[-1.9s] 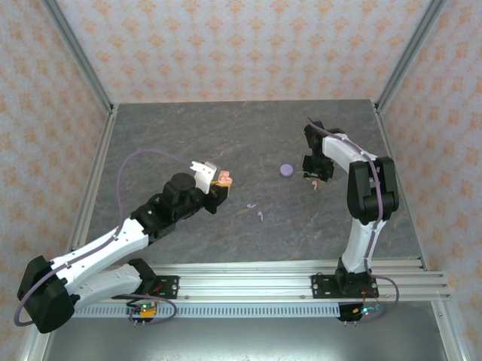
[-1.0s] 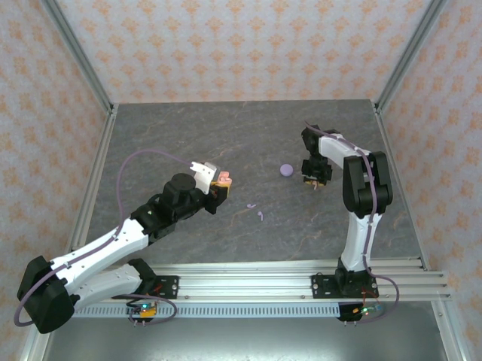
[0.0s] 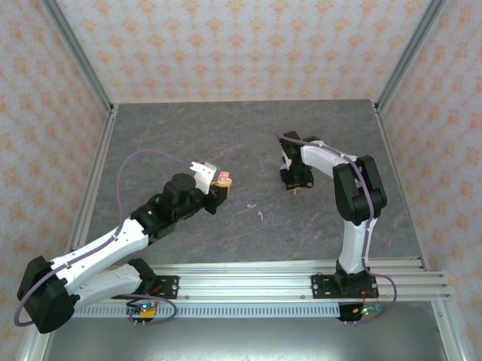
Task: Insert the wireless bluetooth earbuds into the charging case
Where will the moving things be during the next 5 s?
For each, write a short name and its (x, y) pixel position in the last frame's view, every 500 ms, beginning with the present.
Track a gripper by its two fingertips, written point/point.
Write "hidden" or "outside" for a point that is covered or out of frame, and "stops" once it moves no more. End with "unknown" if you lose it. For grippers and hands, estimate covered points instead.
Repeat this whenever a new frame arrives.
pink charging case: (224, 179) (224, 179) (224, 180) (224, 180) (224, 180) (225, 181) (231, 187) (239, 190) (253, 183) (261, 178) (265, 174)
pink earbud: (295, 190) (293, 191) (291, 192) (289, 193) (289, 193) (289, 193) (286, 193) (284, 193) hidden hidden hidden
robot's left gripper: (223, 183)/(227, 186) (223, 184)/(227, 186) (223, 184)/(227, 186) (223, 184)/(227, 186) (223, 184)/(227, 186) (223, 184)/(227, 186) (226, 188)/(230, 190) (239, 196)/(242, 199) (253, 188)/(256, 191) (262, 182)/(265, 184) (268, 178)/(270, 180)
robot's right gripper: (292, 188)/(296, 188) (282, 191)/(292, 189) (281, 187)/(292, 188) (283, 189)/(292, 189) (285, 190)/(291, 191) (285, 190)/(291, 191) (285, 190)/(290, 190) (278, 186)/(282, 186) (271, 171)/(275, 171) (268, 165)/(273, 165) (266, 164)/(270, 164)

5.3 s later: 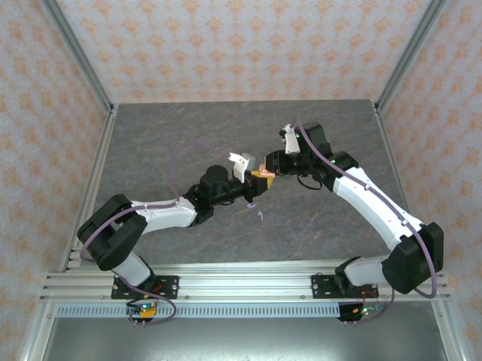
pink charging case: (265, 171) (265, 171) (265, 171) (265, 170) (266, 169) (266, 169) (268, 170) (266, 171) (264, 179) (263, 186) (264, 186)
robot's left gripper: (268, 176)/(271, 178) (268, 175)/(271, 177) (268, 175)/(271, 177) (268, 175)/(271, 176) (269, 173)/(272, 175) (270, 174)/(273, 176) (271, 174)/(273, 177) (267, 174)/(270, 176) (262, 186)/(264, 189) (262, 192)/(264, 196) (264, 191)/(266, 195)
robot's right gripper: (266, 163)/(270, 163) (266, 162)/(270, 162) (267, 163)/(271, 163) (267, 164)/(272, 164) (268, 165)/(274, 165) (267, 167)/(276, 167) (269, 168)/(279, 168) (274, 163)/(285, 164) (278, 159)/(284, 160) (266, 165)/(267, 166) (260, 171)/(261, 171)

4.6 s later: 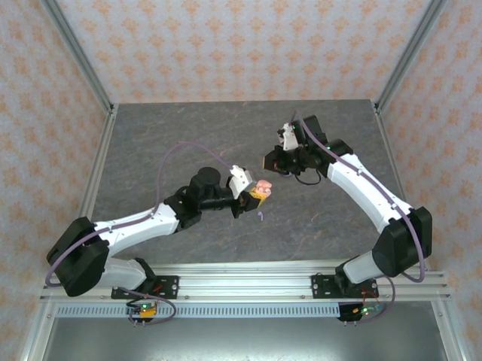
pink charging case: (263, 188) (264, 186) (263, 183) (259, 177) (250, 170) hidden hidden hidden (258, 153) stops
robot's left gripper: (262, 192)/(264, 196) (264, 189)/(266, 193) (261, 186)/(264, 190) (258, 179)/(261, 181) (244, 172)/(248, 172) (252, 165)/(255, 165) (256, 159)/(259, 158) (248, 155)/(261, 155) (226, 150)/(242, 152) (203, 172)/(220, 173) (196, 173)/(213, 173)
robot's right gripper: (264, 166)/(265, 166) (260, 172)/(261, 173) (260, 173)/(261, 173) (277, 168)/(281, 169) (301, 166)/(305, 168) (300, 172)/(304, 173) (298, 173)/(303, 175) (297, 173)/(304, 175) (293, 177)/(304, 179) (282, 169)/(296, 169) (278, 167)/(295, 166)

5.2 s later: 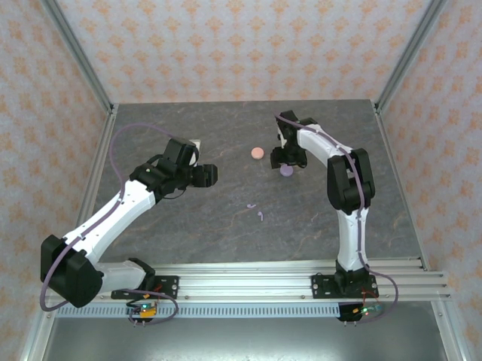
purple charging case: (286, 171) (286, 171) (283, 172) (273, 174) (264, 177) (263, 176) stops
robot's left gripper: (196, 173)/(213, 173) (196, 173)/(213, 173) (196, 174)/(213, 175) (198, 179)/(215, 179) (207, 183)/(224, 183) (230, 188)/(239, 188) (245, 187)/(248, 187) (252, 185)/(254, 185) (251, 184)/(253, 184) (251, 184)/(252, 184) (244, 181)/(249, 181)
robot's right gripper: (278, 167)/(295, 165) (280, 170)/(294, 169) (280, 170)/(291, 171) (264, 174)/(275, 176) (254, 174)/(269, 178) (264, 164)/(274, 167) (269, 168)/(272, 169) (267, 169)/(270, 170) (267, 174)/(270, 174) (269, 178)/(272, 178) (274, 177)/(278, 178)

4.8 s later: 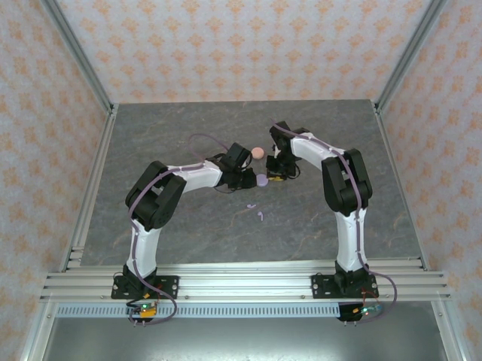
purple charging case: (261, 180) (261, 180) (261, 180) (261, 180) (261, 180) (262, 180) (261, 180) (255, 176) (251, 155) (250, 149) (249, 147)
robot's left gripper: (250, 183)/(253, 183) (234, 177)/(241, 176) (239, 175)/(247, 173) (244, 180)/(252, 178) (252, 179)/(260, 176) (258, 178)/(264, 176) (260, 178)/(263, 177) (250, 176)/(253, 175) (247, 154)/(249, 153) (245, 146)/(247, 146) (245, 146)/(247, 146)
robot's right gripper: (271, 178)/(275, 179) (275, 174)/(281, 175) (267, 174)/(273, 177) (266, 175)/(271, 178) (266, 177)/(270, 179) (267, 177)/(269, 179) (268, 177)/(270, 179) (271, 162)/(278, 166) (264, 146)/(272, 150) (257, 149)/(264, 151) (254, 148)/(259, 149)

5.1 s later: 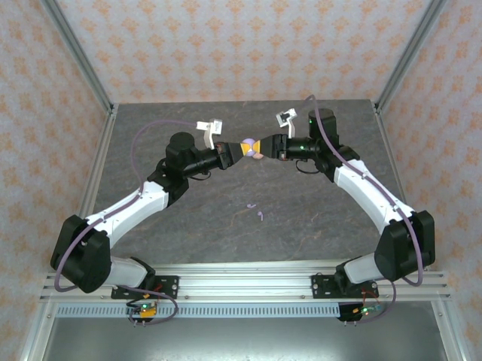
purple charging case: (249, 147) (248, 148) (248, 149) (248, 150) (248, 151) (250, 154) (251, 156) stops
robot's left gripper: (245, 146)/(247, 147) (246, 146)/(248, 146) (244, 150)/(249, 151) (246, 154)/(251, 156) (248, 155)/(250, 156) (248, 158)/(250, 159) (250, 160)/(252, 161) (250, 159)/(254, 161) stops
robot's right gripper: (254, 148)/(258, 149) (252, 147)/(254, 147) (252, 148)/(254, 148) (251, 151)/(253, 151) (252, 152)/(254, 152) (252, 155)/(256, 154) stops

